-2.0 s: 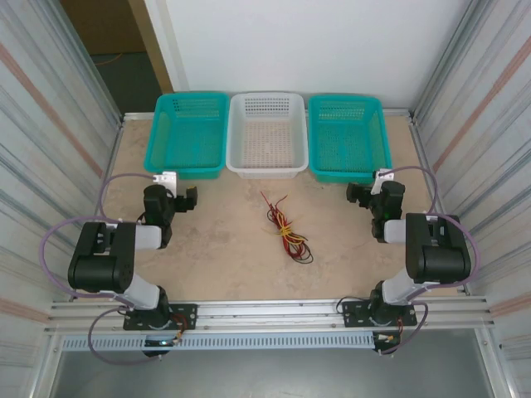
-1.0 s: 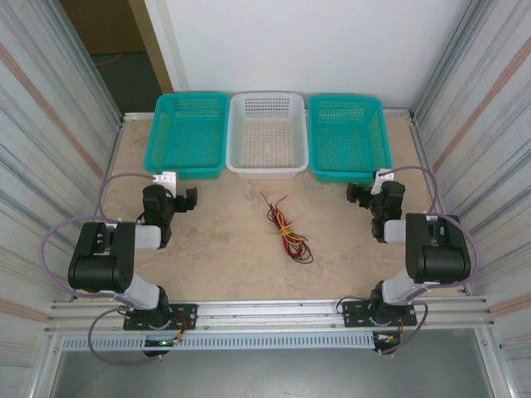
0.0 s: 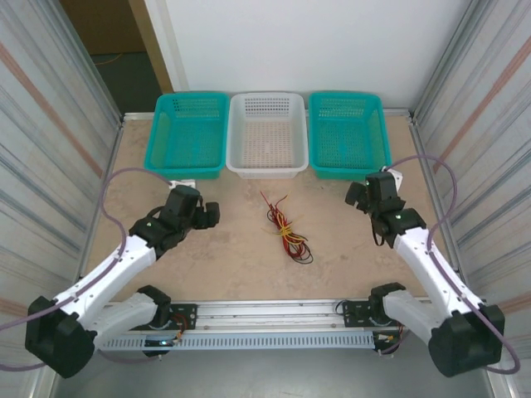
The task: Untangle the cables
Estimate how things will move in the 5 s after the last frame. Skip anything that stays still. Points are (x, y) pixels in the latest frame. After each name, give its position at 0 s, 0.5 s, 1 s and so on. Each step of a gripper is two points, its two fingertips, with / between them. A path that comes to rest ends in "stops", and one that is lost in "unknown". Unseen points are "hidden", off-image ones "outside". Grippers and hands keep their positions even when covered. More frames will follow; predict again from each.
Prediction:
red and black cable bundle: (289, 235) (289, 235) (289, 235) (286, 233) (278, 226) (274, 219) (268, 212) (264, 207) (261, 207) (257, 207) (256, 206)
long yellow cable: (285, 230) (285, 230) (285, 230) (285, 227) (277, 219) (272, 212) (266, 204) (261, 199) (257, 198) (253, 198) (252, 197)
short yellow cable: (286, 227) (286, 227) (286, 227) (286, 224) (275, 217) (269, 210) (264, 203) (259, 198) (256, 198) (252, 198) (251, 197)
red cable: (282, 226) (282, 226) (282, 226) (281, 222) (275, 220) (271, 214) (266, 208) (262, 203) (259, 204) (256, 205) (254, 203)
robot's left gripper: (185, 210)/(213, 208) (208, 208)/(232, 205) (218, 212)/(240, 206) (221, 214)/(243, 207) (236, 211)/(258, 205) (236, 214)/(254, 200) (247, 220)/(260, 196) (249, 206)/(257, 186) (250, 207)/(257, 191) (252, 203)/(255, 192) (256, 197)/(257, 193)
robot's right gripper: (357, 191)/(387, 201) (299, 227)/(329, 224) (288, 244)/(309, 239) (290, 244)/(298, 242) (288, 229)/(292, 226) (287, 219)/(290, 217) (285, 206)/(287, 205) (269, 201)/(271, 200) (266, 203)/(268, 202) stops

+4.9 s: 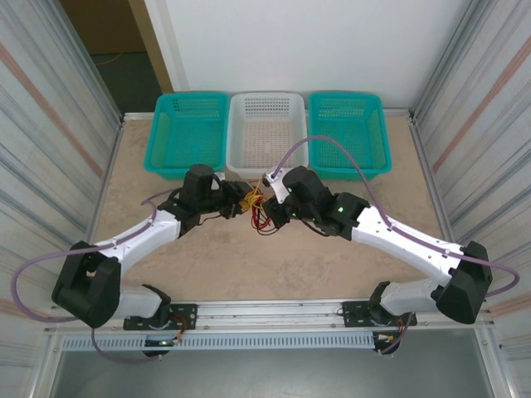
red and black cable bundle: (256, 207) (251, 199) (246, 191) (243, 180) (254, 159) (263, 141) (268, 133) (272, 129) stops
long yellow cable: (252, 198) (248, 190) (243, 182) (240, 172) (250, 154) (257, 139) (263, 132) (268, 129) stops
short yellow cable: (251, 198) (245, 188) (239, 178) (235, 167) (241, 148) (246, 133) (252, 123) (256, 115) stops
red cable: (255, 205) (250, 193) (245, 182) (242, 169) (251, 145) (259, 127) (266, 118) (271, 111) stops
robot's left gripper: (255, 200)/(257, 193) (250, 188)/(252, 185) (239, 172)/(240, 170) (237, 167)/(238, 165) (247, 148)/(246, 145) (257, 123)/(254, 121) (264, 115)/(261, 113) (273, 106)/(269, 105) (275, 107)/(272, 106) (271, 105)/(268, 104) (276, 104)/(273, 103)
robot's right gripper: (263, 204)/(265, 203) (265, 201)/(279, 192) (274, 172)/(305, 164) (249, 165)/(273, 158) (287, 147)/(295, 154) (268, 135)/(272, 146) (290, 117)/(289, 128) (293, 106)/(288, 115) (296, 95)/(291, 99) (286, 108)/(285, 109) (287, 108)/(287, 108)

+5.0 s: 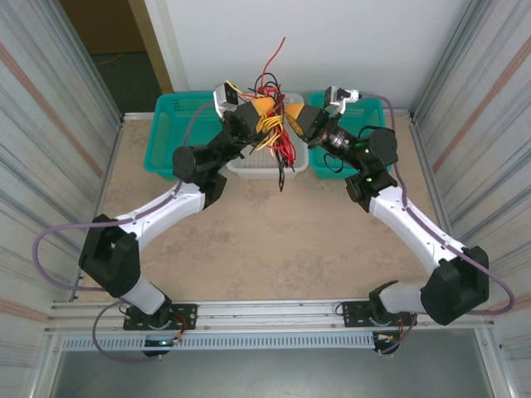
red and black cable bundle: (275, 128) (286, 95) (274, 123) (262, 143) (255, 159) (258, 152) (256, 122) (239, 126) (233, 136) (220, 148) (212, 168)
long yellow cable: (270, 127) (288, 104) (278, 132) (269, 142) (263, 151) (261, 149) (259, 124) (248, 130) (252, 132) (268, 136) (300, 127)
short yellow cable: (259, 114) (272, 88) (269, 120) (256, 138) (247, 152) (249, 143) (245, 116) (231, 121) (223, 129) (208, 147) (202, 166)
red cable: (274, 109) (283, 84) (268, 111) (259, 131) (252, 146) (257, 139) (251, 108) (232, 116) (225, 127) (212, 144) (205, 165)
robot's left gripper: (276, 104)/(273, 103) (281, 80)/(280, 80) (262, 105)/(266, 104) (247, 119)/(250, 119) (246, 141)/(248, 141) (253, 133)/(253, 133) (249, 102)/(250, 102) (224, 103)/(226, 101) (216, 120)/(218, 118) (210, 140)/(212, 139) (196, 155)/(197, 154)
robot's right gripper: (287, 107)/(287, 108) (277, 130)/(277, 130) (298, 153)/(298, 153) (294, 134)/(294, 134) (306, 121)/(306, 122) (284, 132)/(284, 133) (266, 164)/(267, 164) (279, 167)/(279, 167) (297, 128)/(297, 128) (329, 103)/(329, 103) (376, 112)/(376, 113)

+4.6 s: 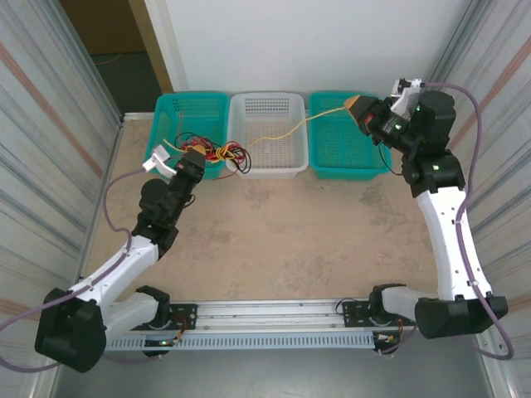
red and black cable bundle: (216, 152) (211, 173) (206, 195) (214, 210) (254, 218) (258, 219) stops
long yellow cable: (272, 138) (310, 124) (348, 110) (370, 103) (368, 108) (357, 110) (352, 113) (356, 130) (356, 140) (353, 145) (353, 145)
short yellow cable: (204, 152) (202, 172) (199, 192) (210, 207) (255, 217) (260, 218) stops
red cable: (208, 149) (204, 171) (199, 192) (208, 205) (249, 204) stops
robot's left gripper: (200, 149)/(201, 147) (190, 167)/(191, 165) (178, 197)/(179, 195) (209, 205)/(211, 204) (229, 198)/(249, 190) (202, 188)/(220, 178) (201, 201)/(219, 191) (203, 203)/(221, 193) (206, 202)/(223, 191) (209, 204)/(223, 195) (200, 212)/(210, 203)
robot's right gripper: (351, 101)/(351, 102) (400, 112)/(400, 113) (435, 101)/(435, 102) (446, 87)/(446, 88) (439, 85)/(439, 86) (414, 87)/(414, 87) (398, 120)/(401, 126) (403, 135)/(412, 155) (414, 150)/(430, 171) (320, 168)/(341, 173) (268, 219)/(283, 215)

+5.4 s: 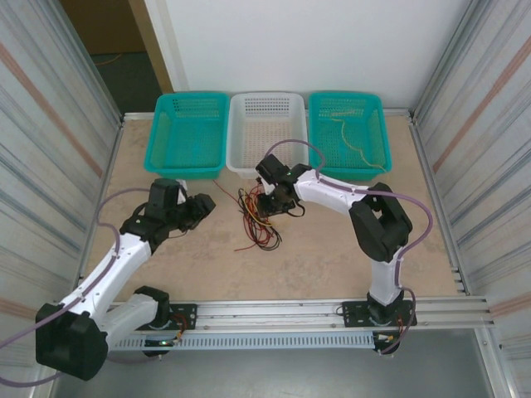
red and black cable bundle: (258, 219) (258, 219) (254, 225) (252, 219) (257, 206) (267, 209) (268, 215) stops
short yellow cable: (260, 218) (260, 217) (257, 212) (257, 205) (257, 185) (254, 160) (260, 159) (255, 164) (246, 172) (245, 182) (254, 209)
red cable: (251, 201) (251, 201) (251, 200) (255, 184) (262, 156) (263, 144) (261, 142) (260, 144) (253, 148) (242, 159) (254, 182)
robot's left gripper: (207, 212)/(215, 205) (210, 208)/(217, 201) (216, 204)/(224, 197) (223, 193)/(233, 185) (240, 190)/(251, 185) (244, 196)/(255, 191) (216, 178)/(230, 170) (222, 163)/(230, 161) (218, 159)/(227, 158) (220, 155)/(221, 155) (236, 175)/(237, 175)
robot's right gripper: (263, 213)/(270, 211) (260, 214)/(264, 213) (262, 204)/(263, 204) (259, 179)/(259, 179) (266, 146)/(267, 146) (283, 123)/(284, 123) (281, 131)/(282, 131) (276, 136)/(276, 136) (274, 132)/(274, 132) (280, 143)/(283, 145) (296, 169)/(314, 175)

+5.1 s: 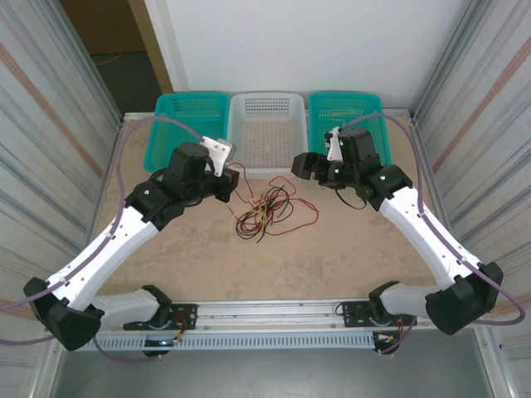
short yellow cable: (256, 213) (259, 207) (254, 198) (248, 196) (245, 198) (259, 204) (252, 195) (262, 204) (274, 210) (282, 217) (286, 221)
red cable: (256, 186) (258, 182) (253, 176) (245, 175) (239, 176) (247, 179) (248, 175) (250, 174) (246, 168) (232, 157) (202, 163)
robot's left gripper: (237, 174)/(238, 175) (239, 166)/(240, 167) (231, 163)/(232, 163) (195, 188)/(195, 187) (218, 180)/(218, 179) (228, 164)/(228, 164) (231, 159)/(231, 159) (237, 155)/(238, 155) (234, 151)/(234, 151) (203, 141)/(204, 140) (167, 124)/(168, 124)
robot's right gripper: (294, 166)/(312, 172) (288, 172)/(298, 174) (294, 172)/(294, 172) (335, 164)/(336, 165) (299, 170)/(314, 173) (261, 193)/(280, 192) (258, 189)/(276, 187) (254, 182)/(273, 179) (257, 184)/(271, 181) (284, 210)/(298, 210) (292, 210)/(309, 212)

